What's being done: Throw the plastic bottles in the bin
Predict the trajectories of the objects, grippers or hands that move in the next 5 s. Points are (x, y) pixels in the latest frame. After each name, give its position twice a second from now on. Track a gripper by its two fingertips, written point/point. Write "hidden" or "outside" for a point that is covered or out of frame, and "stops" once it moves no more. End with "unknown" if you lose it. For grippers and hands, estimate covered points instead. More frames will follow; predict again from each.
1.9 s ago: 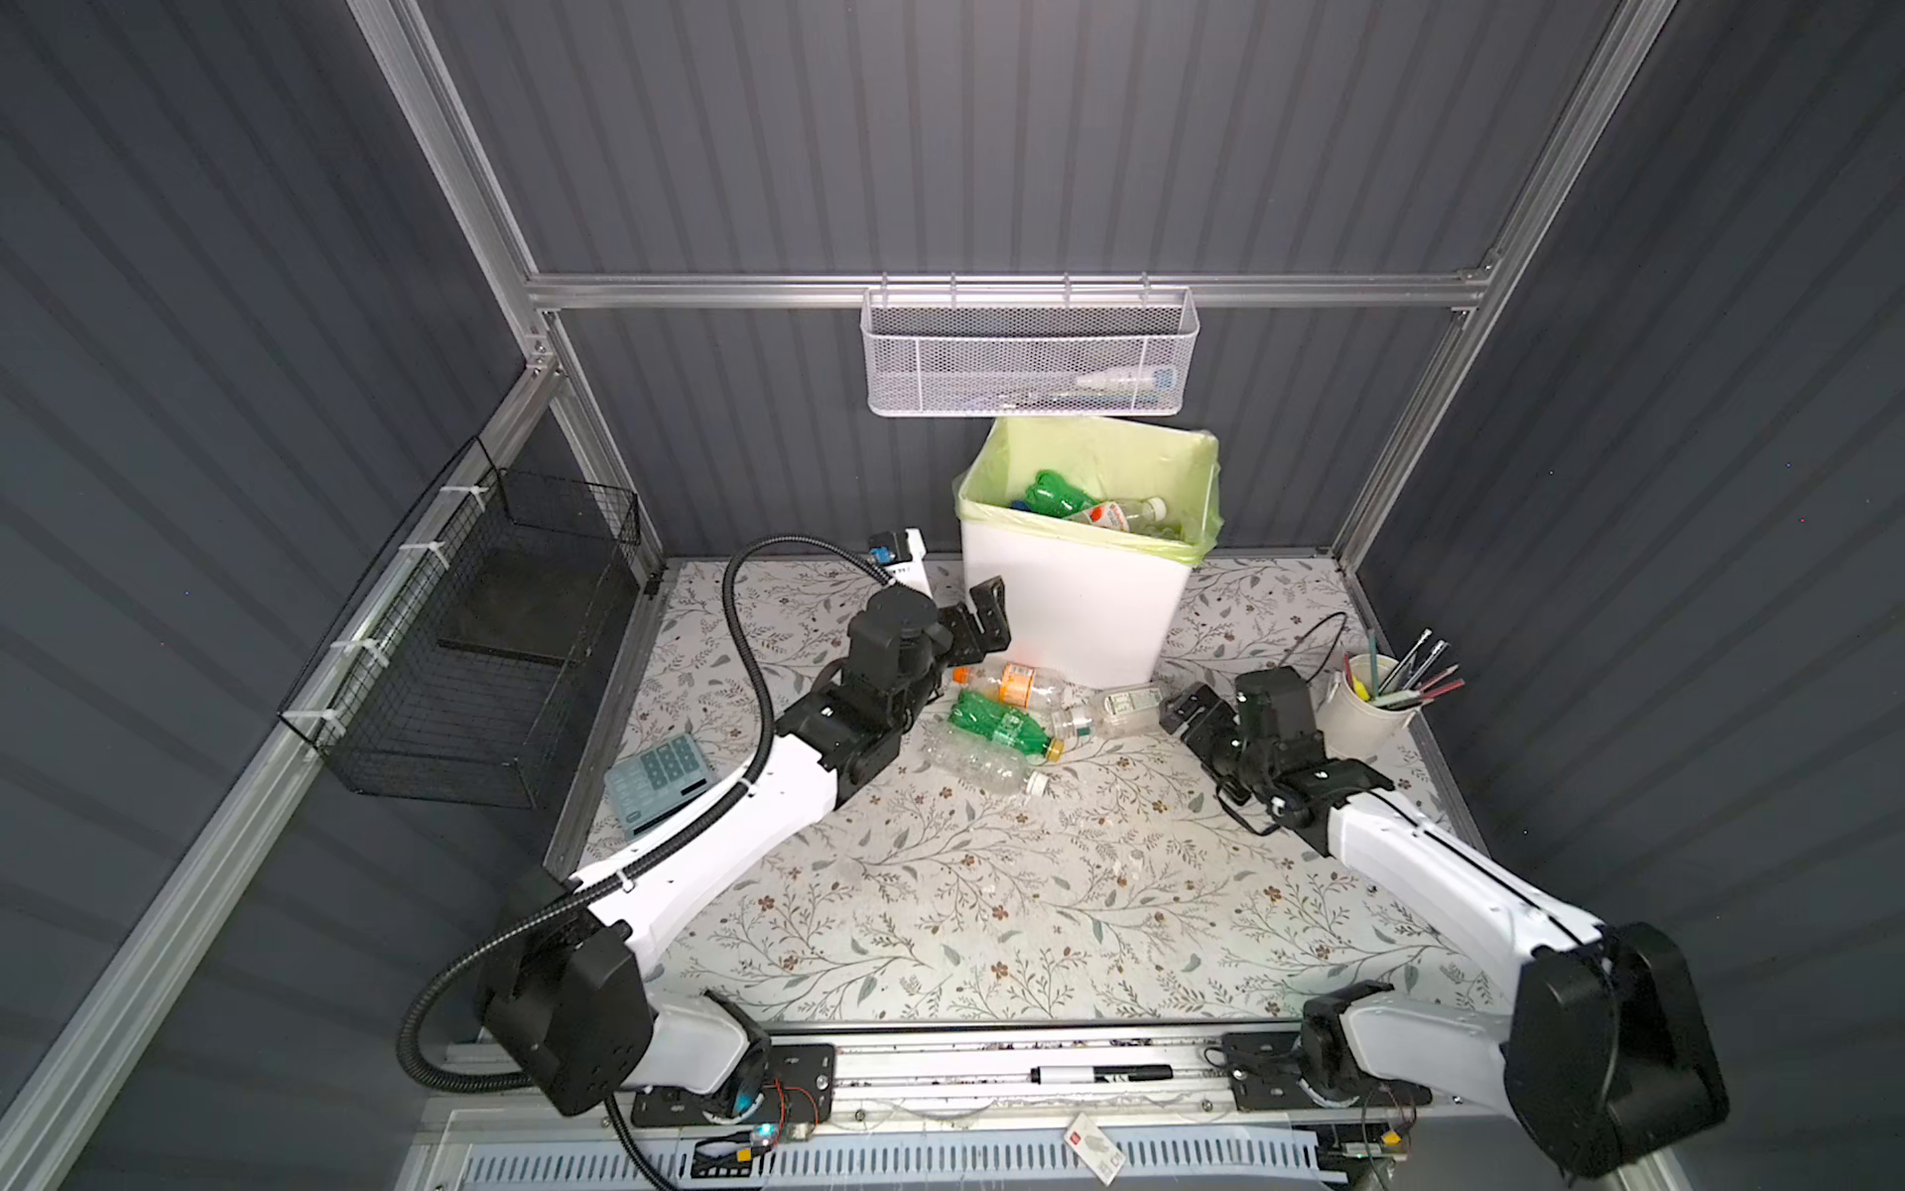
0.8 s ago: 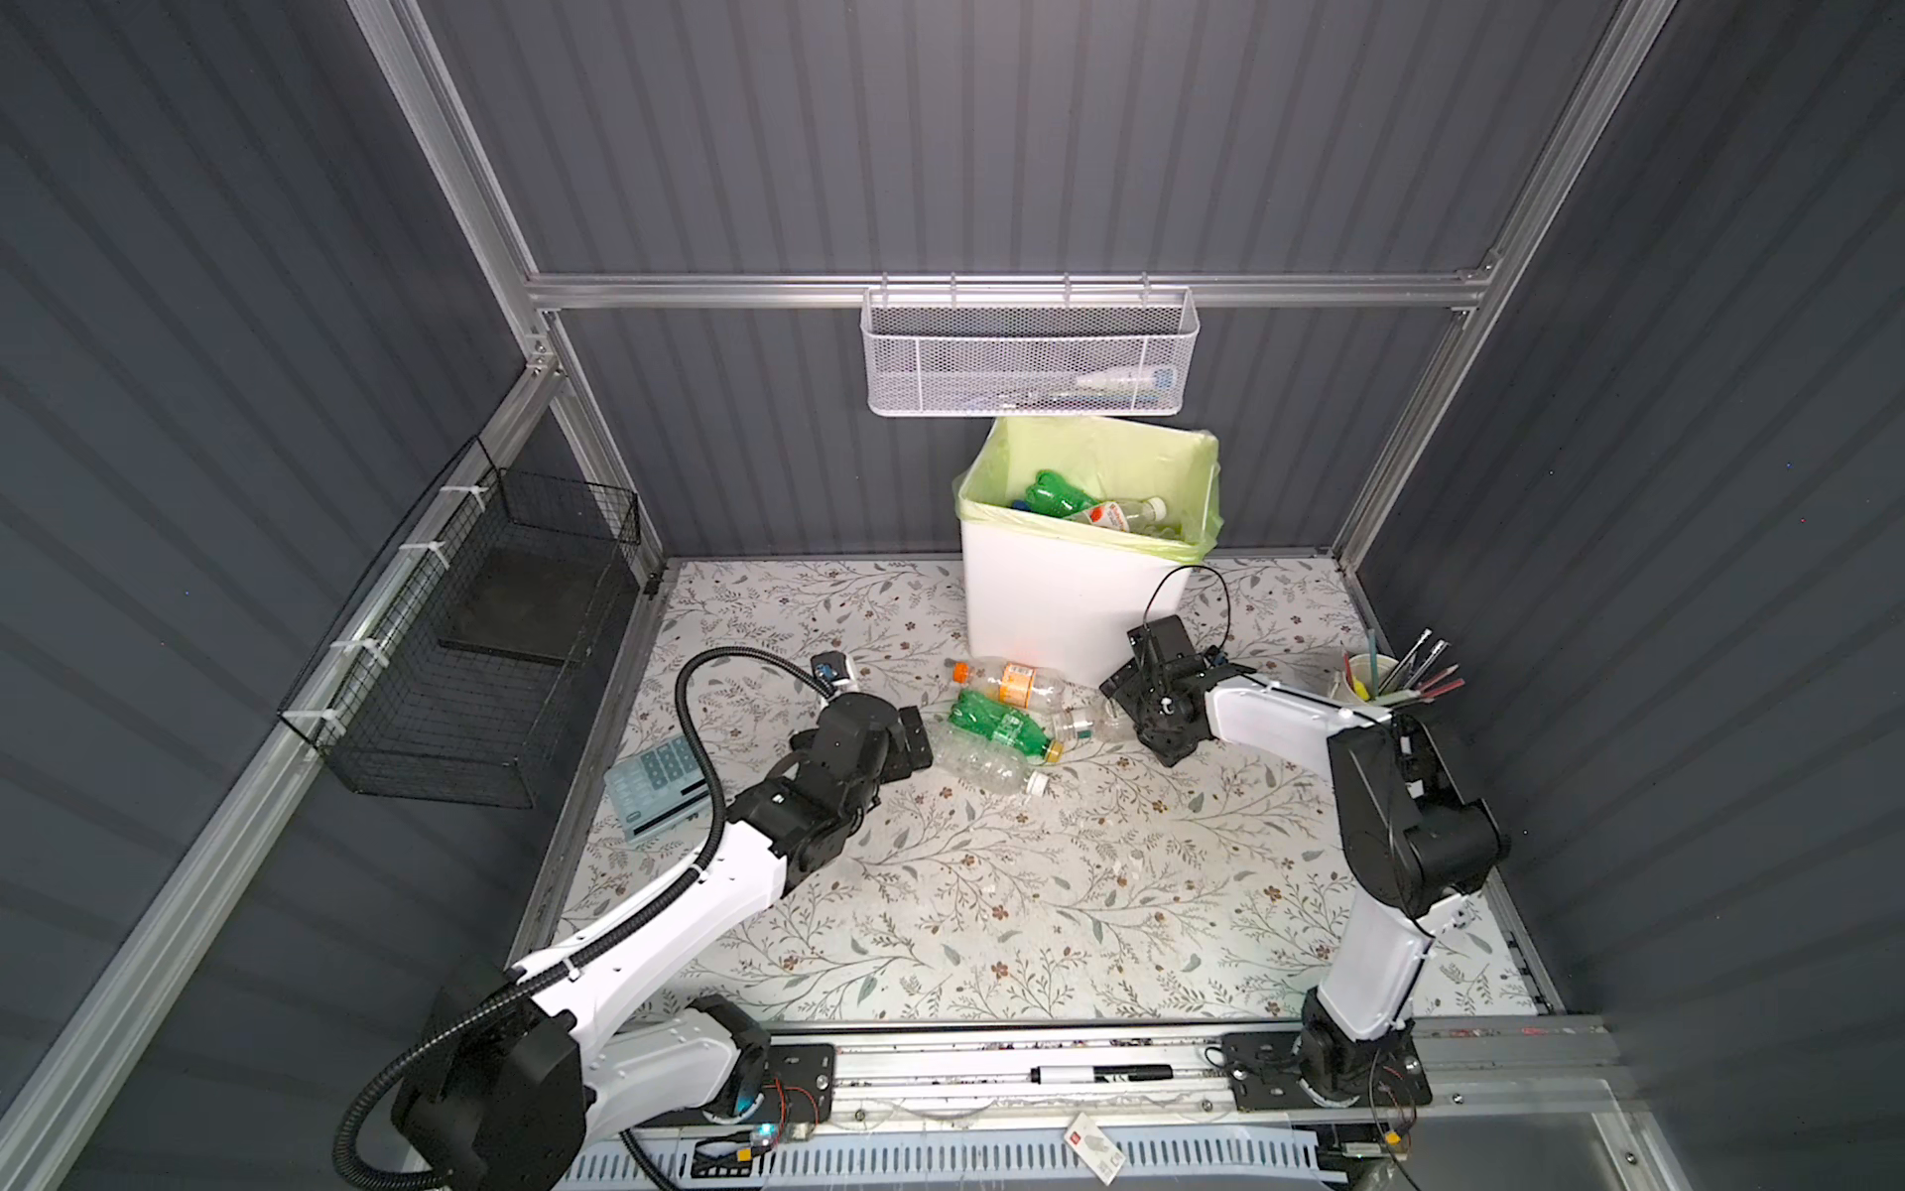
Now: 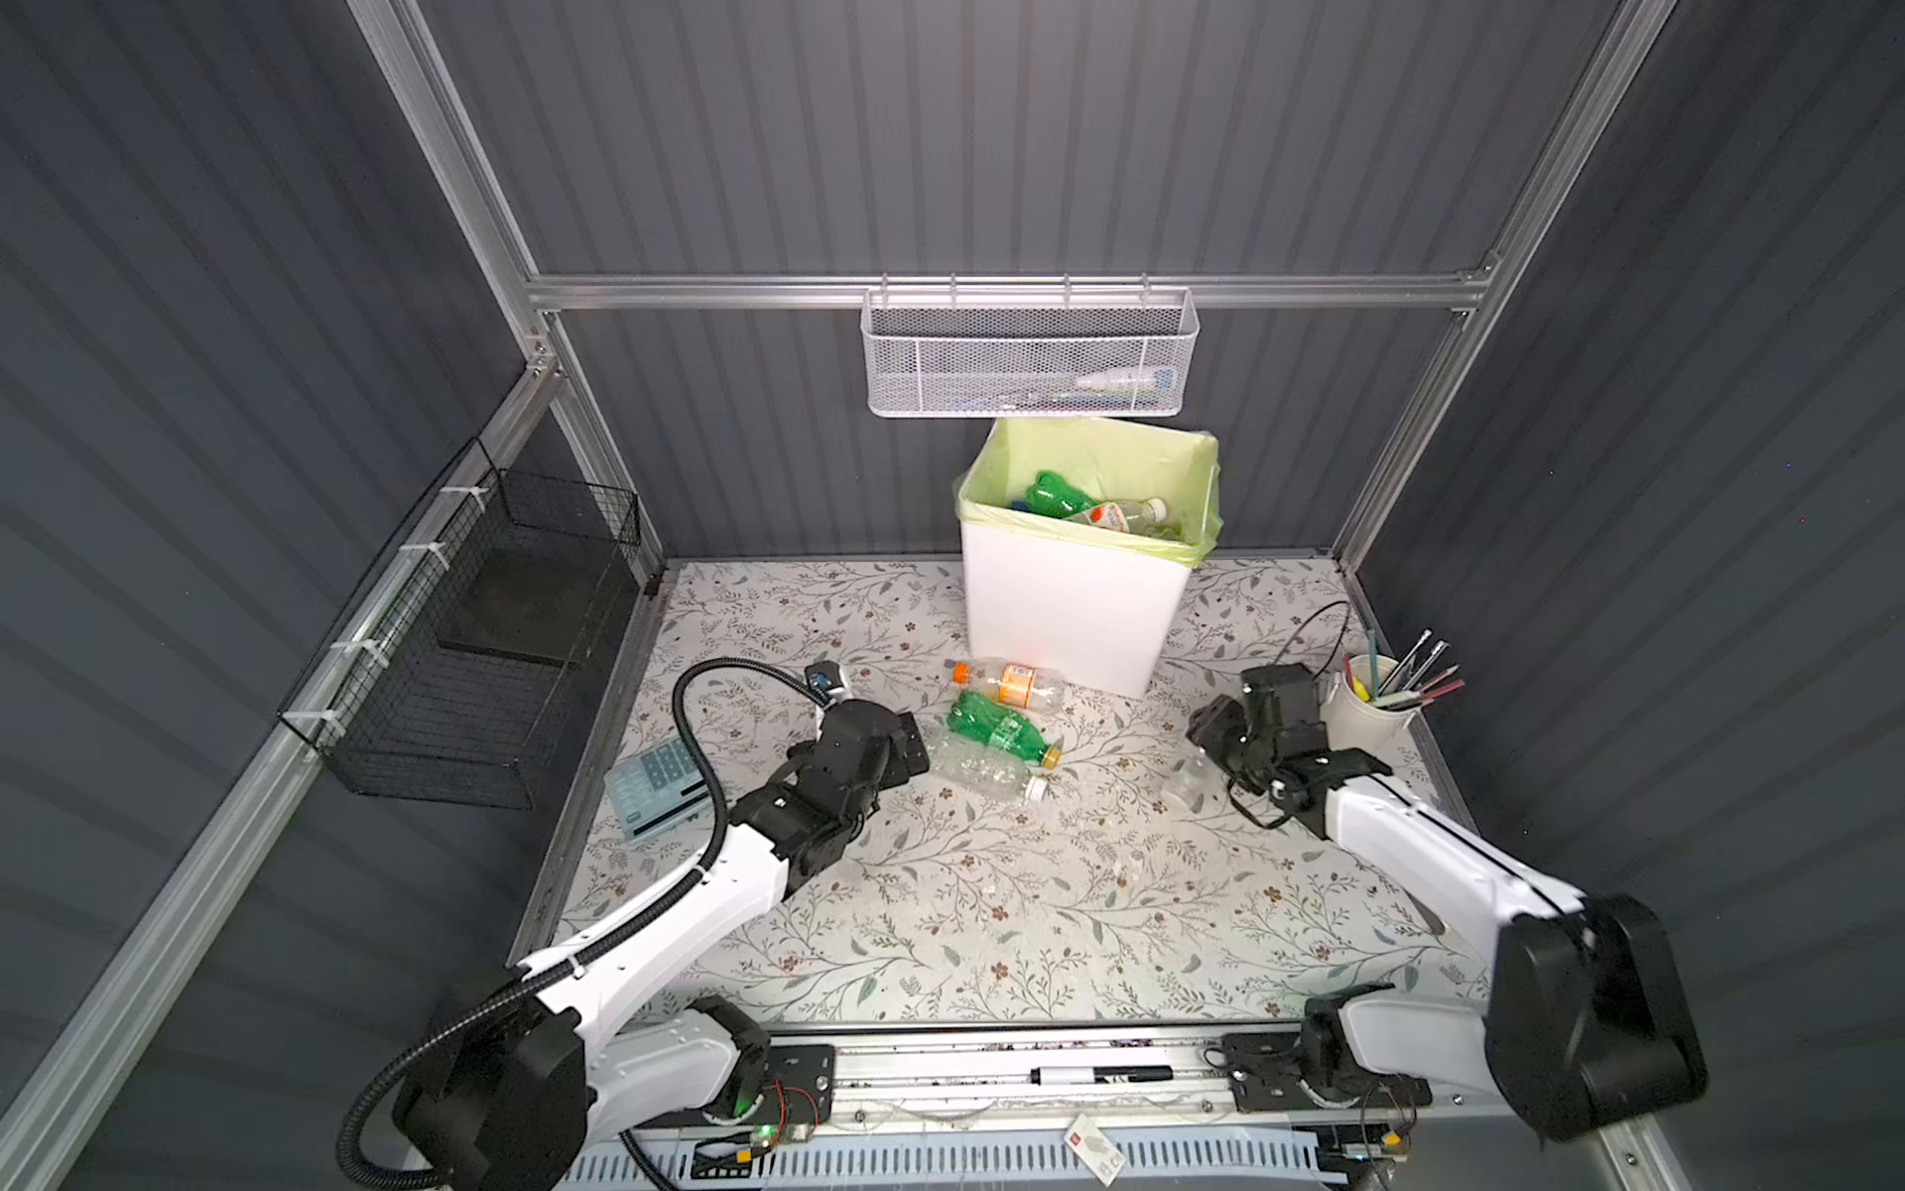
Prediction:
clear bottle with green cap: hidden (1521, 438) (1354, 458) (1187, 478) (1054, 494) stops
clear bottle with white cap: (985, 762) (985, 762) (985, 762) (985, 762) (985, 762) (985, 762) (985, 762) (985, 759) (973, 768) (957, 649) (957, 494)
robot's left gripper: (836, 739)/(909, 719) (855, 750)/(924, 728) (864, 754)/(931, 729) (881, 761)/(944, 731) (928, 793)/(978, 748) (957, 789)/(993, 743) (966, 786)/(993, 745) (973, 775)/(990, 741) (960, 774)/(978, 741) (942, 661)/(969, 638) (917, 480)/(959, 473)
robot's right gripper: (1199, 712)/(1229, 738) (1487, 412)/(1524, 440) (1131, 427)/(1188, 461) (1274, 449)/(1335, 492) (1309, 637)/(1372, 680) (1310, 702)/(1372, 746) stops

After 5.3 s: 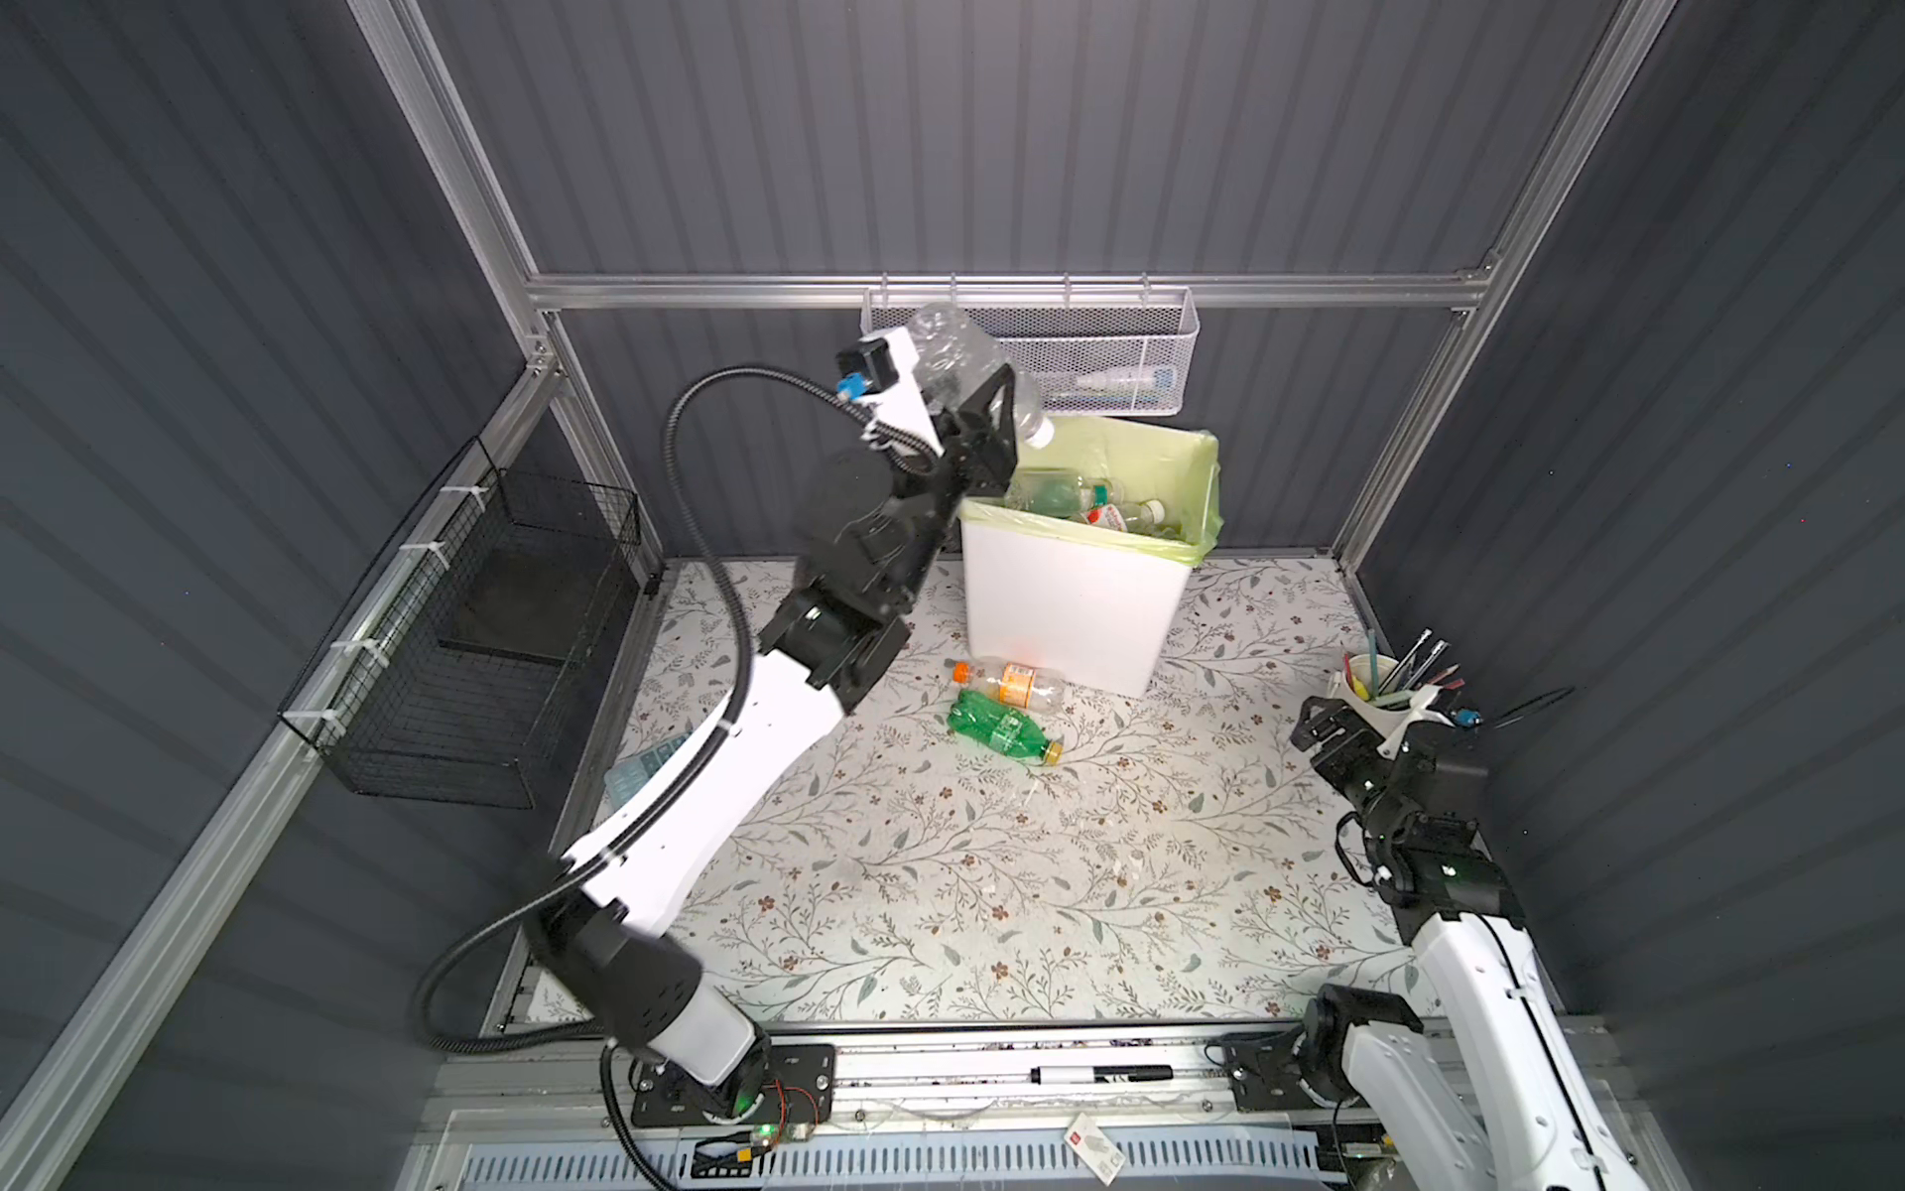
clear bottle with white cap: (973, 369) (1100, 467) (1124, 501) (1145, 507) stops
green bottle with yellow cap: (1003, 727) (1003, 727) (1003, 727) (1002, 727) (999, 729) (998, 737) (1003, 762) (1006, 765) (1006, 762) (1050, 627) (1276, 410)
robot's left gripper: (958, 383)/(1005, 381) (1026, 475)/(1101, 477) (941, 520)/(1019, 516) (813, 665)/(881, 636) (762, 748)/(825, 706) (762, 767)/(824, 725) (763, 773)/(825, 731) (765, 779)/(826, 736) (765, 780)/(826, 737) (772, 783)/(832, 740) (784, 784)/(842, 741)
robot's right gripper: (1313, 701)/(1370, 748) (1319, 695)/(1378, 741) (1279, 688)/(1338, 725) (1071, 699)/(1140, 687) (981, 738)/(1032, 698) (976, 758)/(1019, 718) (979, 793)/(1020, 763) (972, 761)/(1025, 729) (988, 778)/(1025, 754) (1013, 678)/(1056, 656) (1273, 433)/(1347, 430)

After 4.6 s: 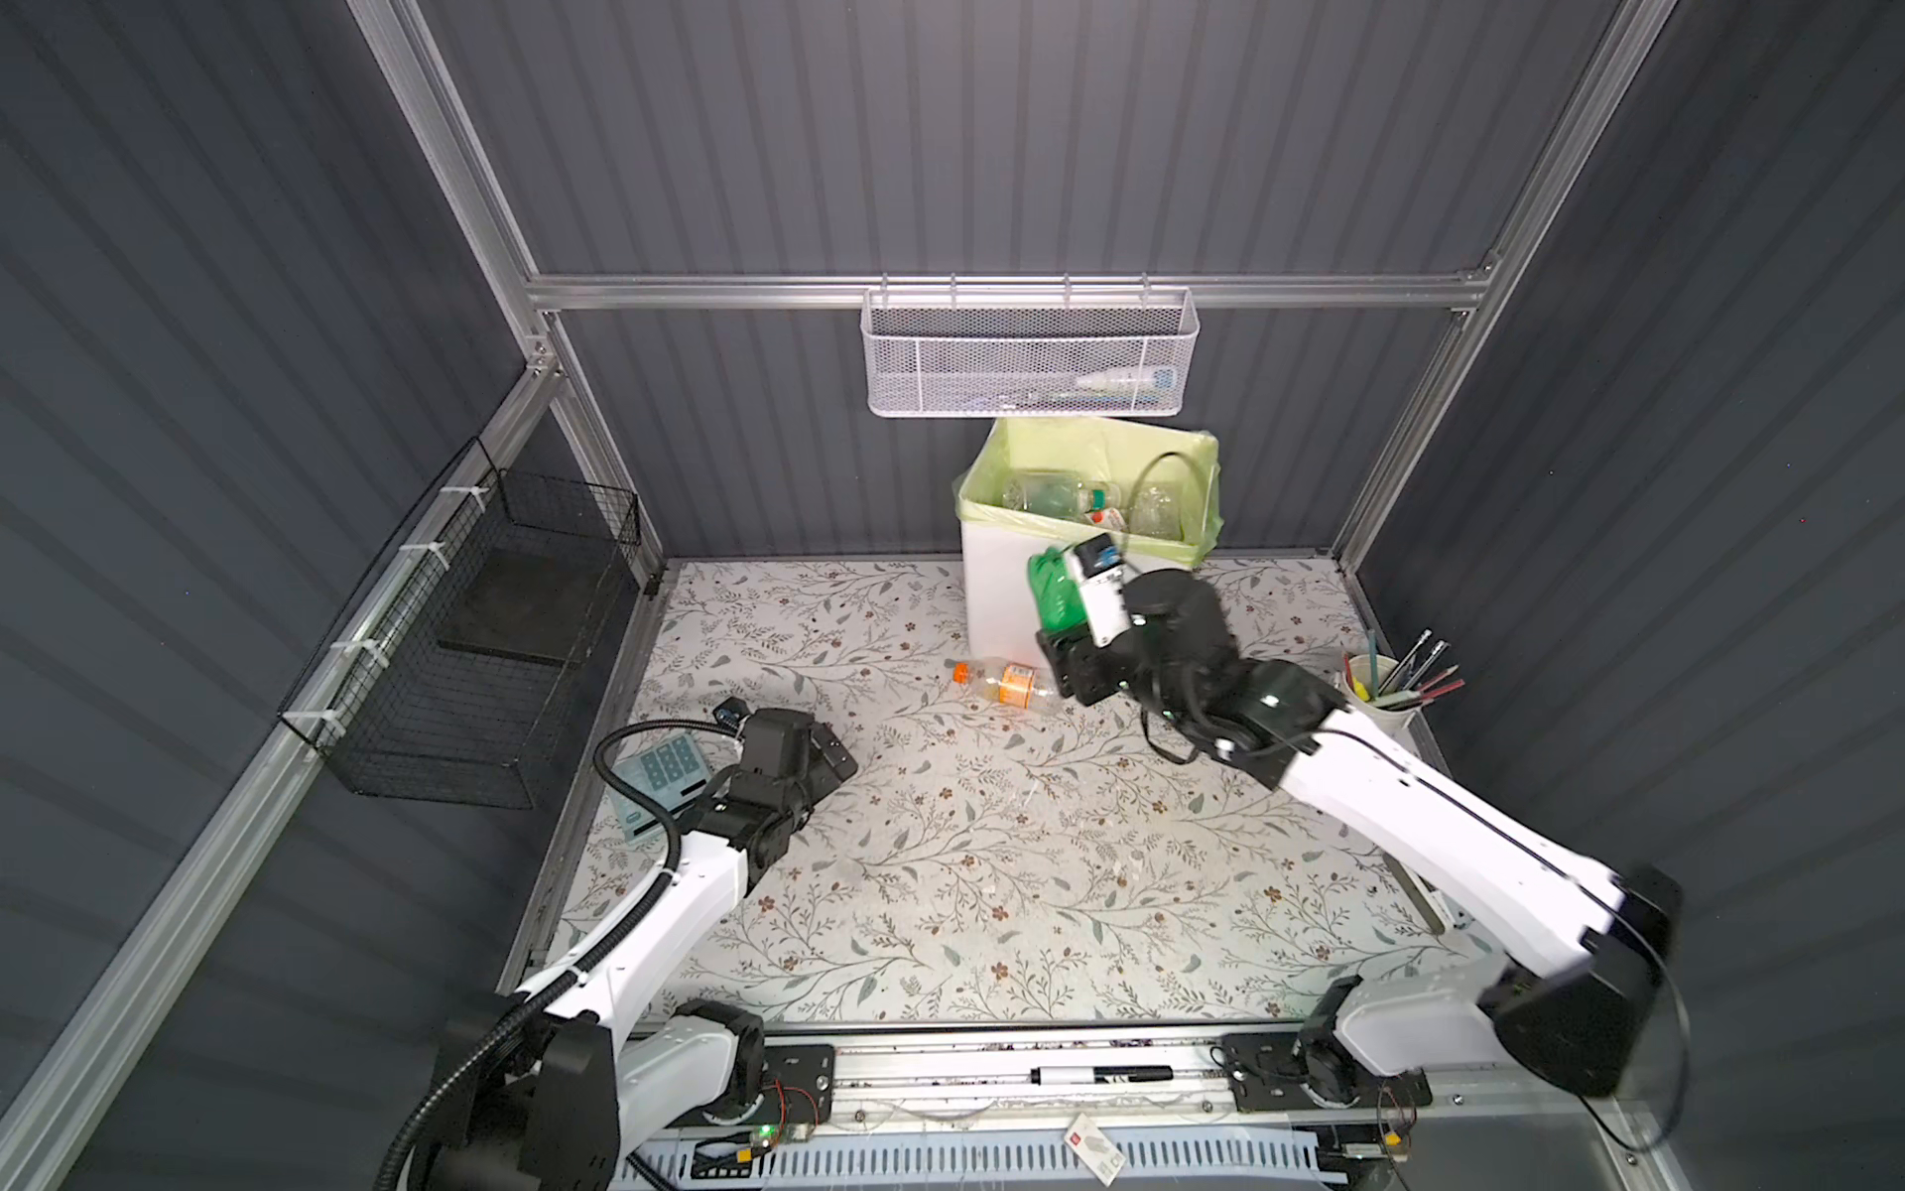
green bottle with yellow cap: (1060, 598) (1330, 363) (1091, 491) (1101, 500) stops
bottle with orange cap and label: (1009, 685) (1009, 685) (1009, 685) (1009, 685) (1009, 685) (1008, 684) (1005, 679) (1035, 618) (1166, 451) (1204, 391) (1070, 480)
robot's left gripper: (773, 784)/(833, 741) (787, 784)/(844, 741) (788, 788)/(843, 744) (793, 793)/(847, 747) (794, 798)/(847, 752) stops
robot's right gripper: (1042, 634)/(1094, 610) (1251, 391)/(1323, 389) (1099, 485)/(1171, 480) (1085, 543)/(1160, 525) (981, 695)/(1030, 649) (990, 709)/(1026, 658) (990, 728)/(1015, 696) (991, 683)/(1019, 657) (1226, 428)/(1287, 406) (1092, 393)/(1156, 373) (1124, 454)/(1204, 431)

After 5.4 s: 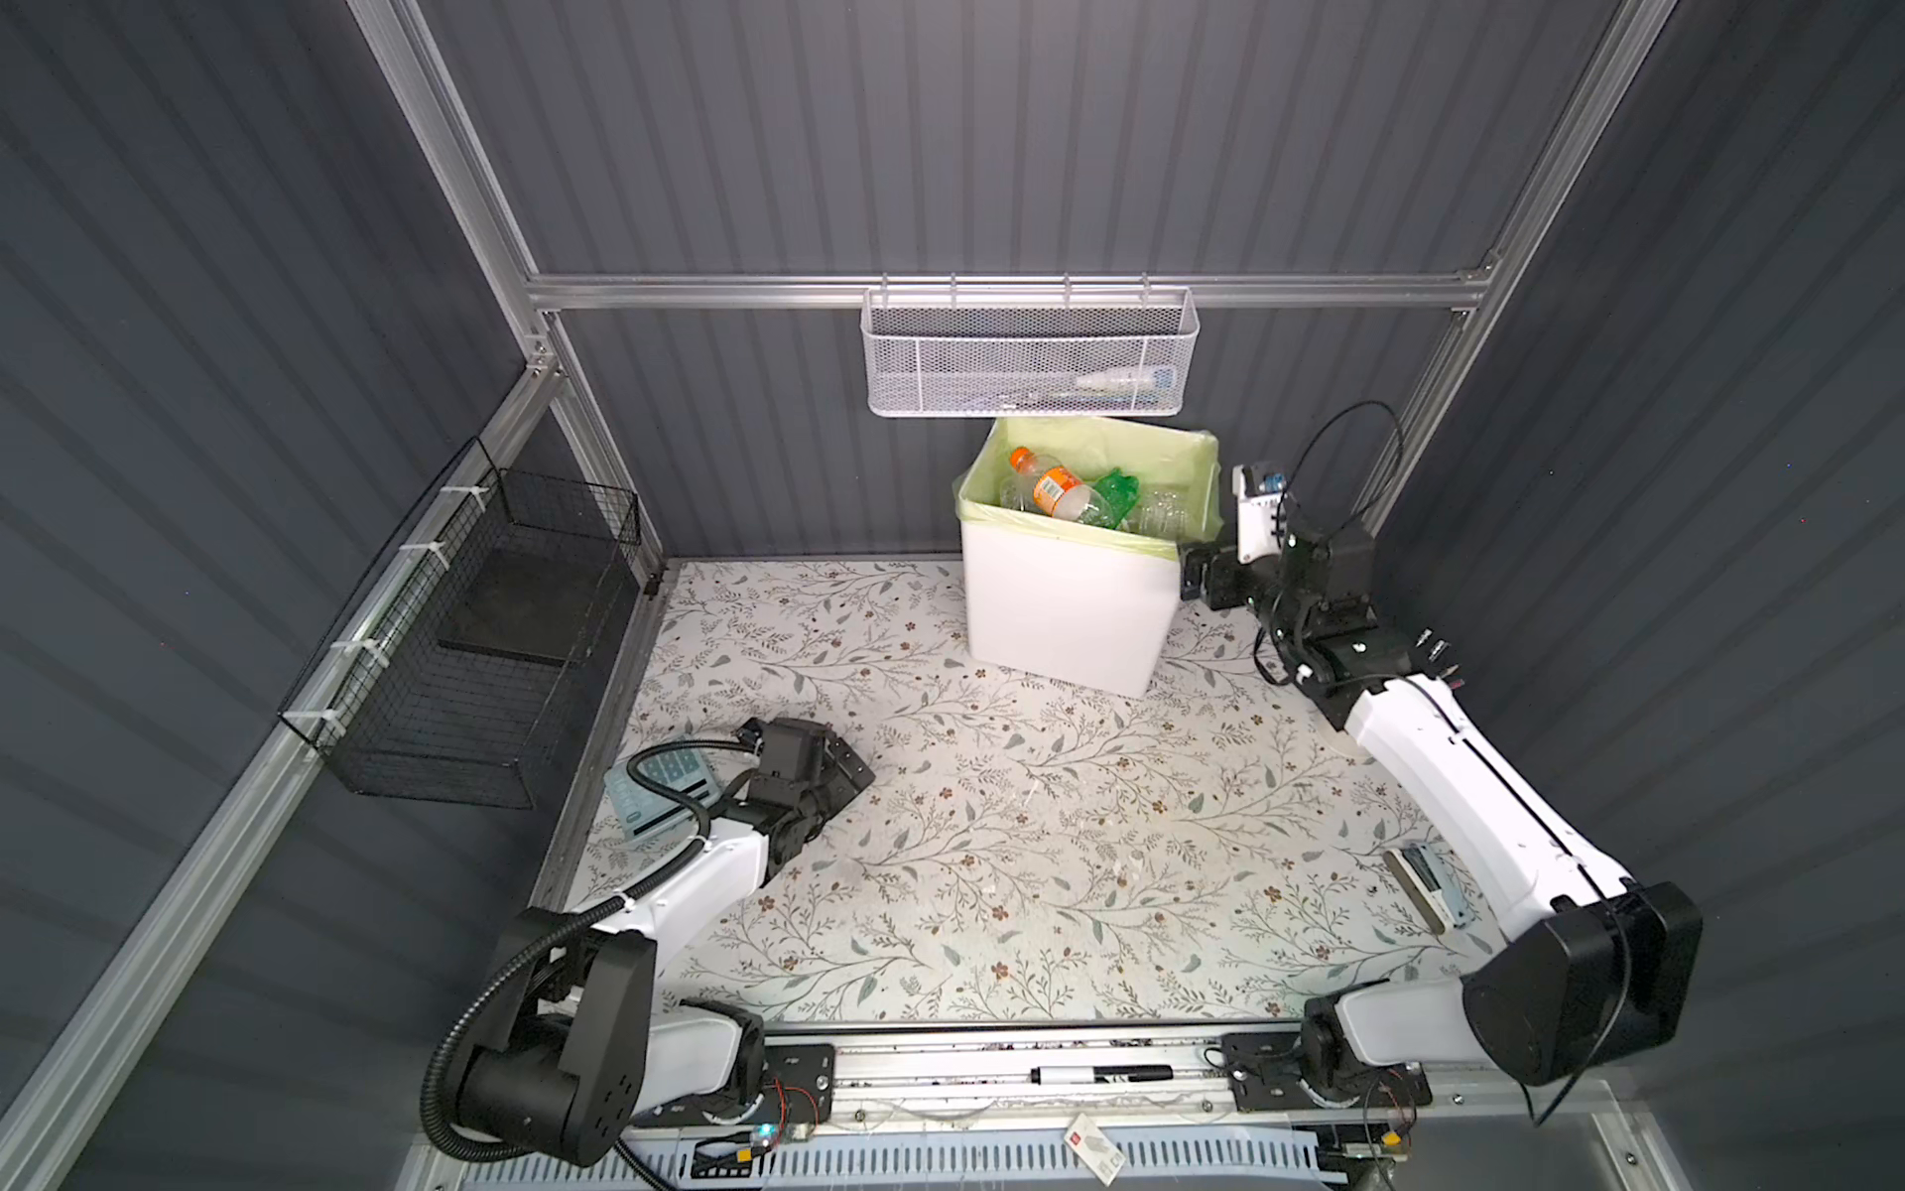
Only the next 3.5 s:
robot's left gripper: (803, 803)/(855, 757) (769, 774)/(831, 734) (731, 764)/(799, 728) (700, 736)/(774, 710) (705, 737)/(774, 720) (722, 729)/(791, 718) stops
robot's right gripper: (1182, 539)/(1263, 523) (1241, 720)/(1317, 722) (1244, 704)/(1315, 709) stops

